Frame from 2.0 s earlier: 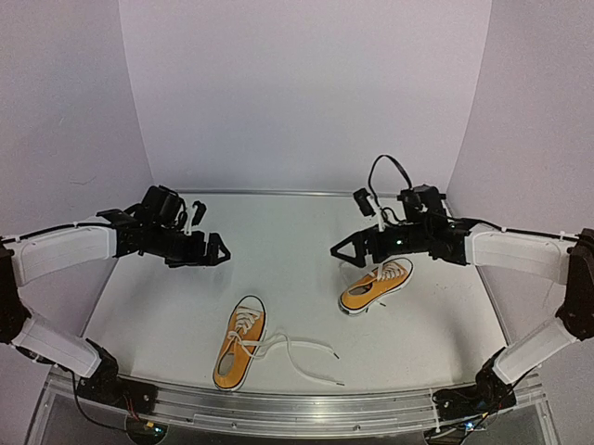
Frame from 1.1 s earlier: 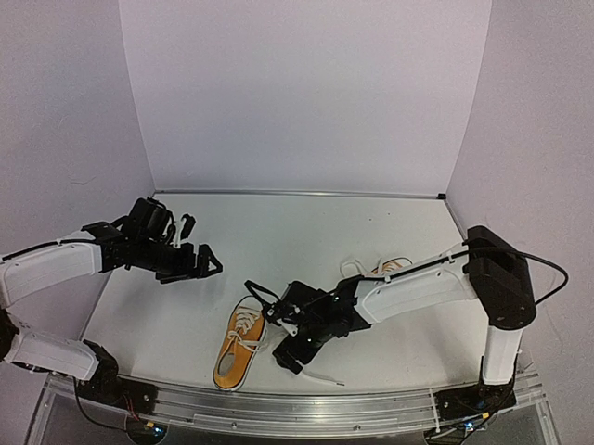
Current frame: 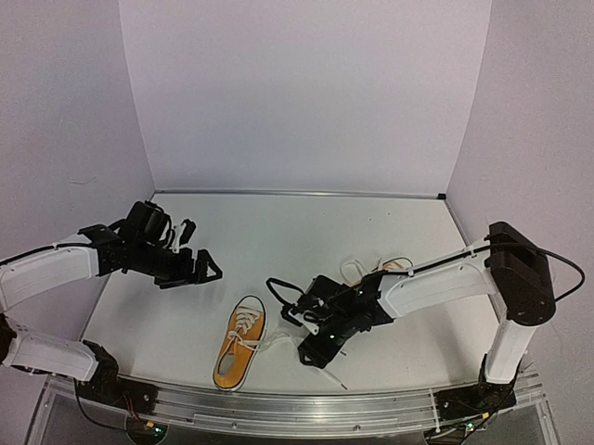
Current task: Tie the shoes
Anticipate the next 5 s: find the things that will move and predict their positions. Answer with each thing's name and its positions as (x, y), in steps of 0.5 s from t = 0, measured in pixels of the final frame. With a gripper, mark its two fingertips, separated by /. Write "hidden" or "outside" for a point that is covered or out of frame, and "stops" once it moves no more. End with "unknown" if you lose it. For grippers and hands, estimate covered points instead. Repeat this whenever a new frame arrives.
orange sneaker with white laces: (239, 343) (239, 343) (239, 343) (246, 334) (258, 294) stops
white shoelace: (277, 343) (277, 343) (277, 326) (278, 302) (284, 263) (280, 269) (277, 266) (277, 266) (271, 263) (264, 260) (263, 252)
left gripper: (221, 278)/(223, 273) (228, 326)/(231, 320) (233, 346)/(236, 340) (240, 335)/(244, 329) (258, 290)/(261, 285) (281, 276)/(282, 272) (302, 287)/(303, 282) (284, 263)/(284, 261) (243, 235)/(243, 233) (211, 222)/(210, 220) (237, 223)/(237, 220)
right gripper: (305, 364)/(299, 355) (310, 356)/(306, 350) (317, 318)/(314, 314) (318, 272)/(316, 268) (314, 235)/(312, 232) (302, 245)/(302, 242) (295, 241)/(295, 238) (303, 239)/(303, 236) (311, 236)/(311, 234) (320, 233)/(320, 230) (293, 205)/(293, 203)

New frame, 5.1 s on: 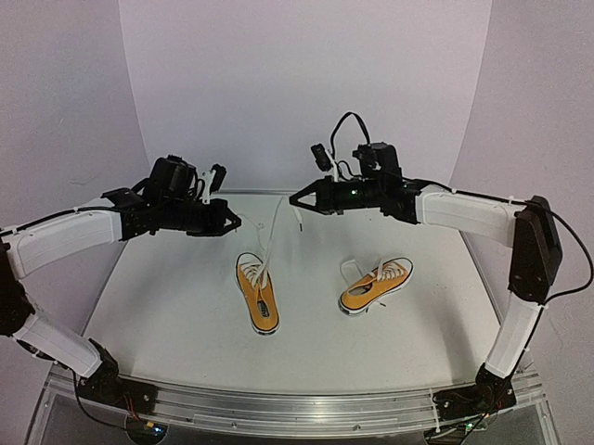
white shoelace: (263, 250) (261, 247) (269, 256) (258, 265) (256, 272) (256, 272) (256, 272) (255, 272) (252, 273) (248, 268) (228, 270)
left gripper: (241, 223)/(241, 221) (241, 211)/(240, 208) (276, 210)/(273, 204) (205, 198)/(206, 194) (203, 225)/(205, 220) (213, 249)/(217, 243) (216, 255)/(223, 252) (212, 257)/(217, 255) (203, 252)/(205, 249) (187, 262)/(187, 259) (173, 261)/(173, 257)
right gripper: (289, 201)/(289, 198) (275, 192)/(275, 189) (273, 208)/(273, 205) (227, 216)/(227, 213) (244, 248)/(243, 243) (288, 248)/(287, 243) (286, 269)/(283, 264) (285, 275)/(281, 270) (291, 283)/(288, 280) (294, 231)/(292, 227) (192, 219)/(192, 216)

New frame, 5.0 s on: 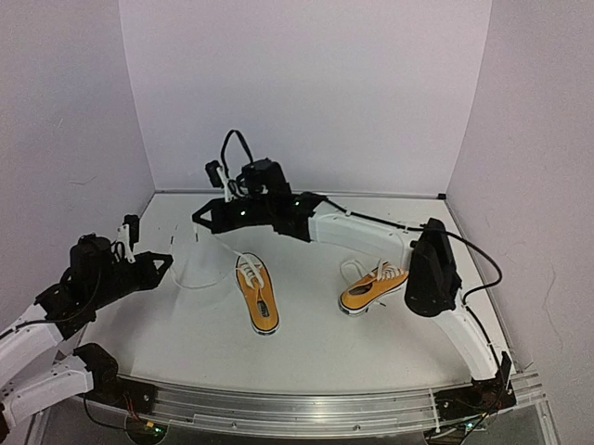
white shoelace: (228, 270) (225, 282) (229, 285) (233, 283) (234, 283) (235, 284) (237, 284) (241, 288) (245, 294) stops
left gripper: (173, 261)/(173, 257) (178, 264)/(178, 261) (195, 264)/(195, 262) (209, 252)/(209, 249) (211, 256)/(211, 253) (215, 259)/(215, 256) (229, 257)/(229, 254) (248, 266)/(248, 264) (251, 285)/(251, 283) (258, 291)/(258, 288) (256, 288)/(256, 285)
right gripper: (192, 219)/(192, 216) (212, 247)/(211, 242) (236, 259)/(233, 253) (247, 284)/(241, 277) (248, 280)/(245, 275) (247, 276)/(244, 272) (249, 274)/(246, 270) (251, 273)/(248, 270) stops

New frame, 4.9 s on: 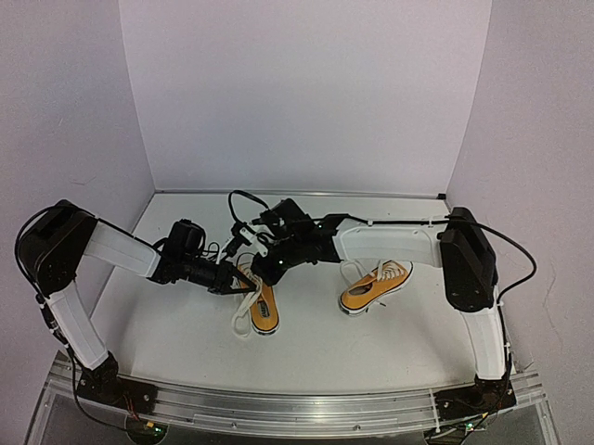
left gripper: (257, 290)/(257, 287) (248, 278)/(248, 275) (254, 287)/(254, 285) (256, 295)/(256, 292) (269, 303)/(269, 299) (272, 301)/(272, 296) (271, 298)/(271, 293) (267, 293)/(267, 288) (249, 279)/(250, 274) (231, 295)/(234, 290) (224, 306)/(229, 300)
right gripper: (253, 273)/(251, 269) (253, 272)/(251, 269) (254, 272)/(251, 268) (254, 271)/(251, 267) (258, 270)/(253, 264) (274, 262)/(271, 257) (273, 275)/(272, 270) (270, 283)/(270, 278) stops

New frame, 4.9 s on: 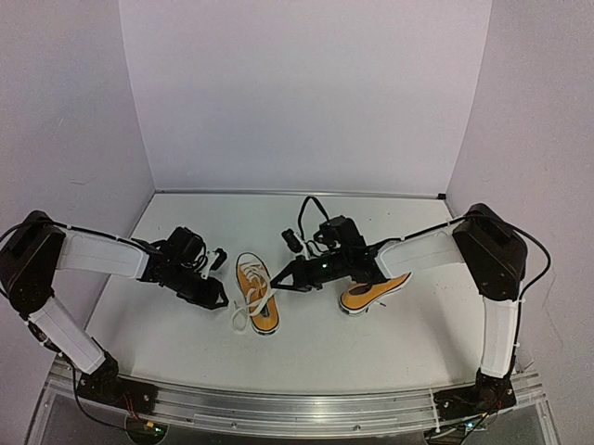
white shoelace: (252, 295) (252, 295) (252, 295) (252, 295) (252, 295) (252, 295) (252, 295) (252, 290) (249, 278) (250, 279) (253, 282)
left gripper: (225, 307)/(229, 301) (222, 304)/(229, 298) (219, 307)/(228, 301) (219, 317)/(232, 312) (223, 319)/(236, 315) (227, 318)/(236, 315) (231, 316)/(236, 314) (228, 295)/(231, 293) (196, 257)/(199, 255) (214, 267)/(217, 265) (232, 275)/(234, 272)
right gripper: (270, 286)/(270, 283) (270, 286)/(270, 283) (269, 286)/(269, 284) (269, 287)/(269, 284) (268, 287)/(268, 284) (268, 286)/(268, 284) (268, 286)/(268, 284) (273, 286)/(273, 284) (287, 284)/(287, 281) (281, 299)/(281, 296) (282, 303)/(282, 301)

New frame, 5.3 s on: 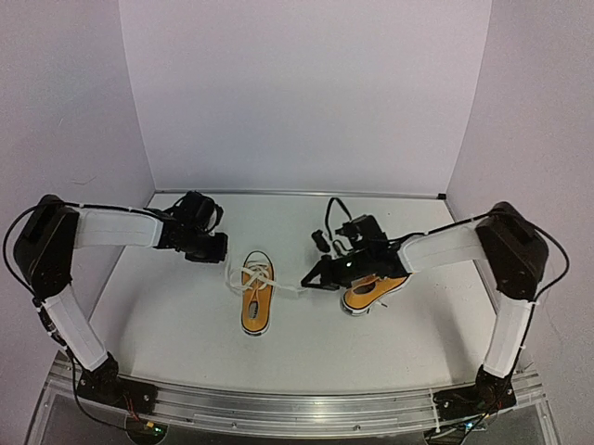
white shoelace: (256, 279) (259, 271) (260, 274) (262, 278) (263, 283) (264, 285) (264, 285) (264, 285) (265, 284) (268, 283) (271, 283)
left gripper: (225, 259)/(226, 256) (166, 247)/(169, 245) (147, 262)/(149, 260) (157, 261)/(160, 257) (175, 248)/(179, 240) (195, 232)/(202, 224) (219, 298)/(230, 290) (219, 303)/(229, 298) (229, 293)/(234, 289) (240, 278)/(242, 275) (250, 267)/(251, 264)
right gripper: (301, 286)/(301, 283) (344, 262)/(344, 259) (374, 273)/(374, 270) (384, 263)/(382, 259) (374, 239)/(372, 234) (363, 195)/(362, 190) (341, 204)/(340, 200) (336, 208)/(335, 204) (335, 214)/(335, 210) (340, 232)/(339, 227) (347, 255)/(345, 249)

